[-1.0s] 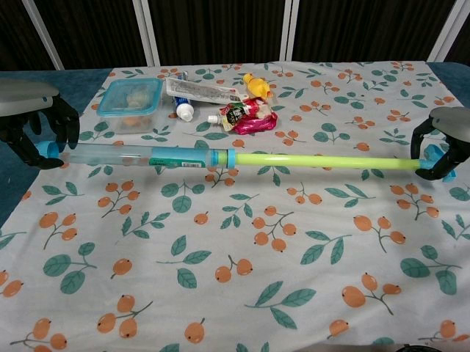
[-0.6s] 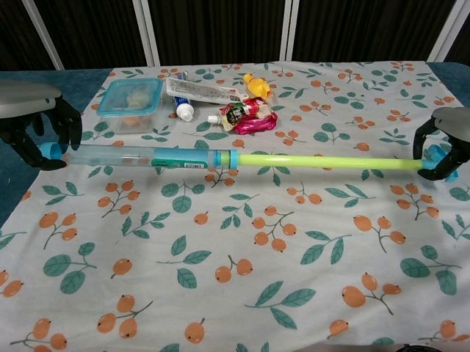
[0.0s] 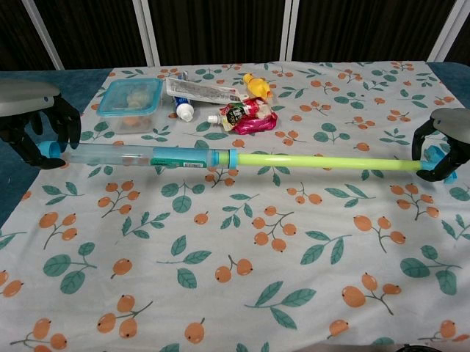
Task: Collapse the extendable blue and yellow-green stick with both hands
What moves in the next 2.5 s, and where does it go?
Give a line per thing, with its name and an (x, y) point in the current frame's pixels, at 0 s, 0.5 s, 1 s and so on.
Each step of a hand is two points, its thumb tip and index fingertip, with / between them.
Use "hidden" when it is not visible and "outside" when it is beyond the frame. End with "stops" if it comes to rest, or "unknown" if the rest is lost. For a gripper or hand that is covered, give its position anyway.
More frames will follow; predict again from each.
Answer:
blue and yellow-green extendable stick: (238, 158) (238, 157) (239, 155) (247, 157) (259, 165) (268, 181)
left robot hand: (64, 163)/(74, 147) (72, 161)/(81, 145) (104, 163)/(114, 146) (127, 165)/(135, 148) (131, 169)/(143, 142) (90, 164)/(116, 104)
right robot hand: (417, 173)/(416, 160) (402, 171)/(400, 158) (372, 167)/(369, 153) (363, 170)/(360, 155) (366, 171)/(359, 156) (402, 177)/(381, 121)

